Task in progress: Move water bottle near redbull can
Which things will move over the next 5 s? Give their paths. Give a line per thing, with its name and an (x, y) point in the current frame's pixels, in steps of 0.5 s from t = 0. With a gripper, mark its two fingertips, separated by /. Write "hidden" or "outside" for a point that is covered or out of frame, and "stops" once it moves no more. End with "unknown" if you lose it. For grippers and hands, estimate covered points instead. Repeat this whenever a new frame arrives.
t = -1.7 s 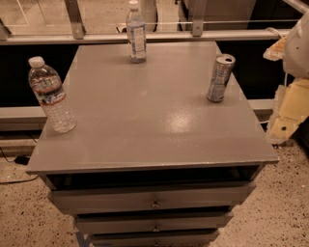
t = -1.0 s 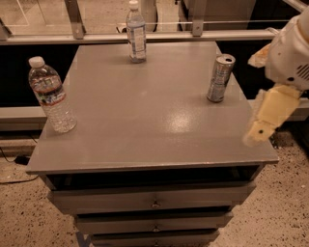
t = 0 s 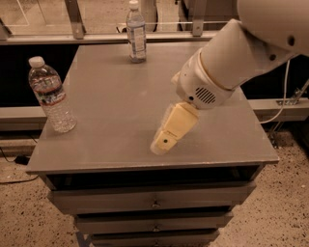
clear water bottle with red-striped label: (51, 96) (51, 96) (51, 96) (51, 96) (51, 96) (51, 96) (55, 94) (67, 89) (93, 79) (135, 74) (184, 76)
robot gripper: (157, 150)/(173, 81) (122, 146)/(139, 79) (87, 141)/(105, 77) (59, 137)/(81, 75) (36, 132)/(63, 73) (28, 126)/(55, 77) (33, 113)/(54, 80) (49, 100)/(66, 77) (77, 88)/(94, 67) (117, 82)/(135, 62) (166, 83)/(187, 66)

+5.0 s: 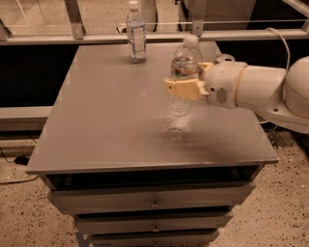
clear water bottle with red-striped label: (184, 76) (225, 77) (249, 76) (254, 73) (253, 72) (245, 72) (232, 73) (230, 76) (230, 78) (235, 76) (237, 77)
silver Red Bull can: (220, 78) (219, 78) (221, 78) (221, 78) (221, 78) (219, 78) (214, 76) (213, 76) (215, 75) stops
robot gripper: (166, 83)/(187, 66) (204, 82)/(230, 68) (227, 80)/(255, 68) (233, 76)/(261, 66) (233, 75)/(259, 65) (226, 76)/(252, 64) (215, 77)/(239, 63) (211, 84)/(238, 64) (207, 97)/(241, 66) (206, 106)/(250, 68) (208, 107)/(252, 69)

